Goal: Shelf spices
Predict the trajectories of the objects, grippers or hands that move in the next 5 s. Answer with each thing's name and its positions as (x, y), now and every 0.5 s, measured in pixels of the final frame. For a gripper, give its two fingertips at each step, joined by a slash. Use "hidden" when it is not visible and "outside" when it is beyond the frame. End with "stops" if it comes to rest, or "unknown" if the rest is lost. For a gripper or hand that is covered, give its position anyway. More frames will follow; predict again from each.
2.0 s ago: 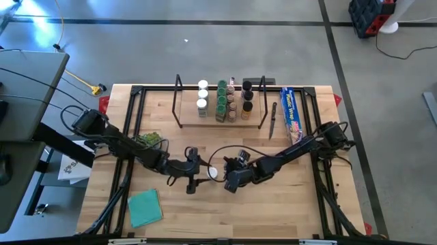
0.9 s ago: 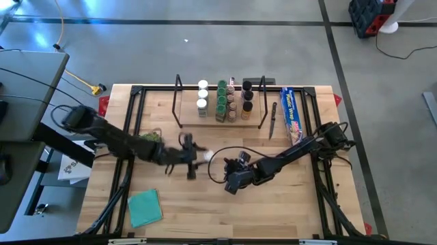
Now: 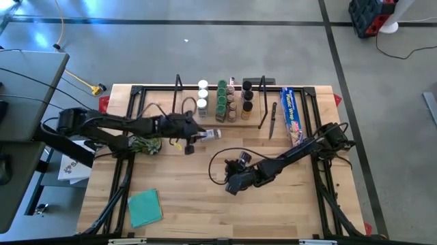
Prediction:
white-capped spice jar: (210, 135) (210, 139) (210, 147) (209, 149) (211, 149) (216, 158) (218, 161) (217, 162) (209, 166) (199, 173) (193, 178)
robot's left gripper: (206, 131)/(207, 136) (209, 135)/(209, 136) (198, 161)/(198, 161) (199, 152)/(199, 152) (205, 151)/(205, 151) (202, 152)/(202, 153) (216, 156)/(214, 169) (219, 155)/(219, 168) (213, 165)/(212, 174) (194, 175)/(188, 181) (196, 178)/(187, 184)
robot's right gripper: (225, 173)/(228, 167) (226, 175)/(229, 169) (228, 178)/(230, 171) (218, 163)/(223, 152) (209, 157)/(215, 149) (218, 167)/(223, 163) (220, 167)/(225, 165) (219, 168)/(225, 166) (222, 170)/(228, 162) (212, 174)/(210, 159) (202, 180)/(197, 163)

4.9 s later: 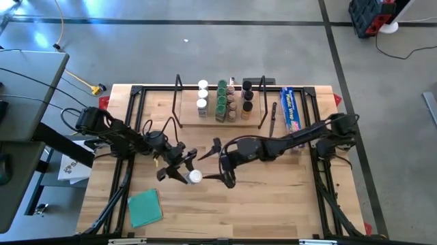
white-capped spice jar: (193, 178) (194, 178) (194, 179) (198, 173) (203, 174) (202, 166) (203, 160) stops
robot's left gripper: (196, 177)/(188, 183) (196, 178)/(188, 184) (197, 178)/(189, 184) (196, 169)/(189, 174) (197, 162)/(193, 168) (195, 147)/(194, 154) (191, 153)/(190, 160) (193, 149)/(194, 158) (198, 153)/(200, 161) (199, 154)/(202, 166) (209, 150)/(214, 164)
robot's right gripper: (204, 178)/(199, 162) (200, 184)/(193, 168) (192, 186)/(187, 176) (196, 180)/(193, 170) (199, 178)/(198, 169) (197, 169)/(198, 161) (195, 164)/(196, 153) (210, 147)/(215, 135) (220, 147)/(226, 135) stops

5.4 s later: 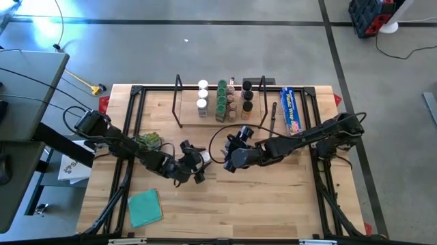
white-capped spice jar: (205, 160) (202, 148) (202, 129) (201, 122) (201, 120) (201, 120) (202, 119) (202, 117) stops
robot's left gripper: (207, 150)/(212, 162) (207, 150)/(210, 159) (207, 122)/(207, 132) (206, 113)/(206, 123) (205, 112)/(205, 121) (207, 112)/(208, 121) (207, 111)/(208, 121) (207, 108)/(207, 120) (207, 105)/(207, 117) (196, 111)/(198, 124) (175, 117)/(177, 127)
robot's right gripper: (221, 149)/(228, 137) (222, 151)/(228, 138) (222, 154)/(229, 141) (222, 155)/(229, 143) (222, 155)/(229, 143) (222, 155)/(229, 143) (222, 155)/(229, 143) (222, 155)/(229, 143) (222, 155)/(229, 143) (231, 153)/(237, 140) (261, 156)/(263, 144)

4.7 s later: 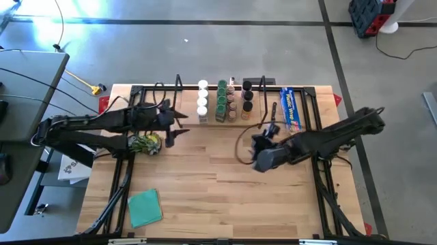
robot's left gripper: (189, 117)/(190, 129) (168, 119)/(170, 128) (154, 115)/(156, 123) (165, 118)/(166, 125) (172, 125)/(173, 133) (173, 127)/(175, 136) (171, 128)/(172, 137) (172, 129)/(172, 138) (172, 129)/(172, 138) (172, 132)/(172, 141) (172, 145)/(169, 155)
robot's right gripper: (246, 150)/(252, 137) (263, 156)/(264, 146) (278, 150)/(274, 140) (280, 150)/(276, 139) (276, 149)/(274, 139) stops

